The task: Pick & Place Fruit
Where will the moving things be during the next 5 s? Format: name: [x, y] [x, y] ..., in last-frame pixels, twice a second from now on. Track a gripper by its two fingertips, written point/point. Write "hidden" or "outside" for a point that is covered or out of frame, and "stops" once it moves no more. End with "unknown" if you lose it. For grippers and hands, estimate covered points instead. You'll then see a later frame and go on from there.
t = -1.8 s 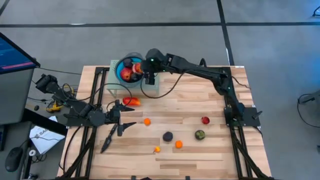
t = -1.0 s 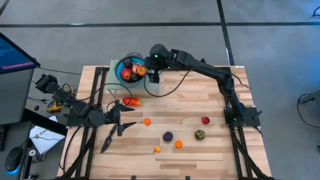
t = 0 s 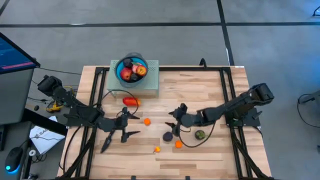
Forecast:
orange mandarin: [147, 122] [147, 122] [147, 122] [147, 122] [148, 124] [138, 110] [125, 79] [119, 64] stops
robot's left gripper: [140, 119]/[140, 131] [141, 126]/[141, 137] [143, 120]/[144, 131] [147, 119]/[149, 127] [148, 120]/[150, 125] [143, 116]/[143, 122] [121, 70]/[125, 75] [117, 61]/[123, 65] [122, 72]/[126, 81] [136, 109]/[136, 119] [142, 117]/[142, 127]
robot's right gripper: [165, 122]/[168, 114] [162, 129]/[166, 120] [161, 131]/[164, 123] [159, 132]/[162, 123] [158, 131]/[161, 122] [159, 133]/[162, 124] [157, 133]/[160, 124] [157, 133]/[160, 125] [161, 136]/[163, 127] [191, 138]/[194, 129] [203, 144]/[206, 132]

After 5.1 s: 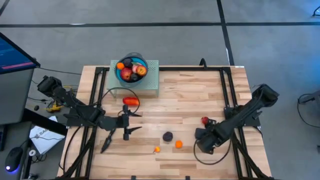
dark green mangosteen: hidden hidden hidden [144, 78] [139, 55] [136, 59] [139, 59] stops
robot's left gripper: [142, 117]/[142, 126] [142, 116]/[142, 126] [136, 118]/[135, 129] [127, 122]/[127, 130] [127, 114]/[129, 123] [127, 114]/[129, 122] [127, 114]/[129, 122] [130, 117]/[131, 127] [153, 130]/[149, 138] [170, 130]/[165, 141] [171, 138]/[164, 147]
robot's right gripper: [203, 144]/[205, 131] [196, 140]/[196, 129] [183, 138]/[183, 128] [133, 73]/[135, 62] [132, 59]/[134, 51] [131, 62]/[133, 54] [129, 60]/[132, 50] [160, 110]/[159, 98] [178, 136]/[183, 127] [174, 139]/[181, 133] [171, 142]/[177, 136]

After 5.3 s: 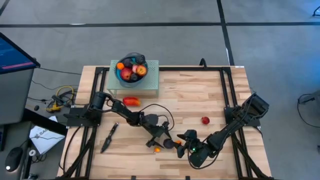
dark purple plum: [169, 143] [169, 143] [170, 141] [165, 135] [151, 109] [133, 72] [130, 66] stops
small red pomegranate: [206, 120] [206, 120] [206, 120] [206, 120] [206, 120] [206, 120] [206, 120] [206, 120] hidden hidden [169, 125]
robot's left gripper: [171, 140]/[164, 149] [172, 138]/[167, 149] [173, 138]/[171, 147] [173, 136]/[170, 145] [140, 90]/[143, 102] [128, 61]/[134, 69] [126, 57]/[135, 67] [137, 85]/[139, 99] [145, 105]/[145, 116] [145, 107]/[145, 118] [146, 113]/[145, 124]
robot's right gripper: [171, 142]/[177, 136] [170, 140]/[176, 134] [170, 140]/[176, 134] [173, 145]/[178, 139] [171, 140]/[177, 133] [164, 134]/[170, 126] [163, 132]/[169, 125] [191, 124]/[196, 115] [202, 124]/[207, 116] [202, 126]/[205, 118] [185, 128]/[187, 123]

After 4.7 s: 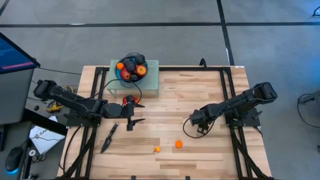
small red pomegranate: hidden [169, 125] [153, 115] [150, 113] [149, 112] [149, 112] [148, 111] [146, 109] [120, 86] [117, 71] [118, 69]
robot's left gripper: [145, 107]/[145, 118] [151, 118]/[148, 130] [152, 111]/[153, 121] [149, 107]/[152, 115] [151, 106]/[153, 113] [150, 108]/[153, 115] [150, 108]/[153, 115] [150, 107]/[152, 113] [120, 84]/[123, 90] [117, 67]/[123, 72] [114, 62]/[122, 68]
robot's right gripper: [203, 125]/[205, 119] [166, 129]/[168, 122] [150, 117]/[154, 110] [147, 114]/[151, 108] [146, 114]/[150, 108] [147, 114]/[150, 108] [146, 114]/[150, 108] [148, 114]/[153, 106] [166, 113]/[174, 106] [164, 110]/[172, 103] [164, 110]/[172, 103]

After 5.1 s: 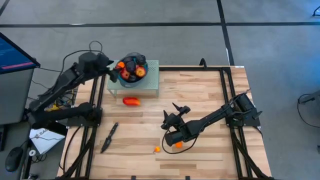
orange mandarin: [178, 145] [178, 145] [178, 145] [170, 141] [142, 105] [123, 76] stops
robot's left gripper: [114, 62]/[122, 69] [126, 99]/[125, 108] [131, 123]/[130, 132] [128, 128]/[128, 136] [132, 126]/[133, 133] [134, 125]/[134, 132] [134, 125]/[134, 132] [134, 125]/[134, 132] [135, 130]/[132, 139] [137, 137]/[134, 146] [155, 147]/[149, 157]
robot's right gripper: [164, 110]/[172, 103] [180, 143]/[180, 132] [177, 150]/[177, 140] [174, 145]/[174, 141] [133, 90]/[135, 85] [120, 79]/[122, 73] [119, 78]/[122, 72] [118, 77]/[121, 69] [142, 106]/[141, 99] [161, 138]/[162, 134] [172, 154]/[175, 152]

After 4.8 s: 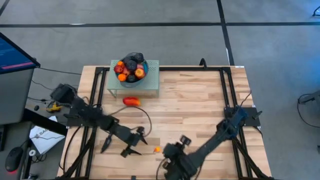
tiny yellow-orange fruit: [157, 149] [157, 149] hidden [151, 130] [154, 125] [154, 121] [154, 118] [154, 118] [154, 118] [150, 112] [131, 82]
robot's left gripper: [147, 145]/[141, 155] [160, 147]/[155, 156] [160, 145]/[155, 153] [152, 133]/[149, 142] [150, 128]/[146, 138] [153, 118]/[153, 128] [154, 113]/[156, 122] [156, 115]/[157, 121] [154, 116]/[155, 120] [154, 117]/[154, 121] [129, 73]/[132, 77]
robot's right gripper: [170, 148]/[172, 145] [174, 160]/[177, 158] [170, 160]/[173, 158] [168, 161]/[170, 159] [163, 153]/[166, 151] [172, 156]/[175, 154] [171, 154]/[174, 152] [171, 154]/[174, 152] [171, 154]/[174, 152] [170, 153]/[173, 151] [166, 145]/[169, 143]

